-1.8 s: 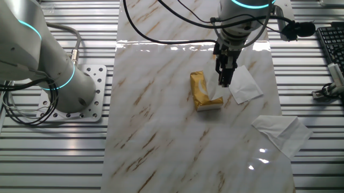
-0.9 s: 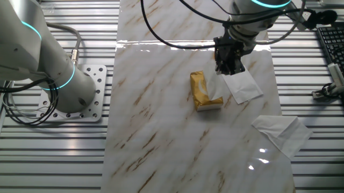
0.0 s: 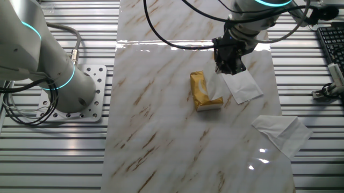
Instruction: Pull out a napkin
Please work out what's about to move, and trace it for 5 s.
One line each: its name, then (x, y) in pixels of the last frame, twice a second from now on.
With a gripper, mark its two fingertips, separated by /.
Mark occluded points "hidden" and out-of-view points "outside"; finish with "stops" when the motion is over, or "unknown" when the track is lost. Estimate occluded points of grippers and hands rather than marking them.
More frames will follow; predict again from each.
gripper: (219, 72)/(219, 72) (219, 72)/(219, 72) (219, 71)/(219, 71) (219, 71)/(219, 71) (219, 71)/(219, 71) (219, 71)/(219, 71) (219, 70)/(219, 70) (218, 70)/(219, 71) (210, 65)/(224, 73) stops

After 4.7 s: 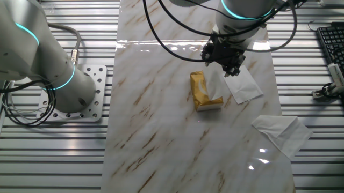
gripper: (210, 65)/(225, 74) (209, 67)/(225, 76) (209, 68)/(224, 77) (210, 70)/(221, 77) (214, 73)/(217, 74) (216, 73)/(216, 73) (217, 69)/(217, 69) (217, 64)/(217, 64) (217, 61)/(217, 61) stops

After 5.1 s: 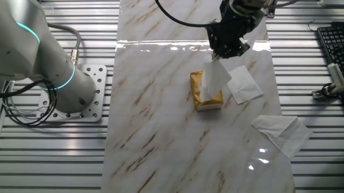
white paper napkin: (215, 78) (217, 77) (219, 77) (221, 75) (226, 71) (231, 68) (234, 64) (241, 60) (242, 61) (242, 65) (244, 64)
gripper: (216, 59)/(216, 59) (219, 56)/(219, 56) (220, 56)/(220, 56) (224, 52)/(224, 52) (227, 49)/(227, 49) (232, 45)/(232, 45) (237, 43)/(237, 43) (243, 42)/(243, 42) (244, 44)/(244, 44) stops

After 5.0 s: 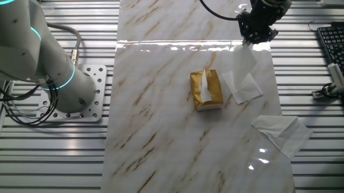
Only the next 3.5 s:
white paper napkin: (244, 64) (242, 61) (241, 62) (240, 64) (236, 68) (230, 72) stops
gripper: (245, 45)/(245, 45) (244, 43)/(244, 43) (244, 42)/(244, 42) (243, 42)/(243, 42) (243, 41)/(245, 43) (240, 39)/(247, 46) (243, 42)/(243, 43) (243, 43)/(243, 43)

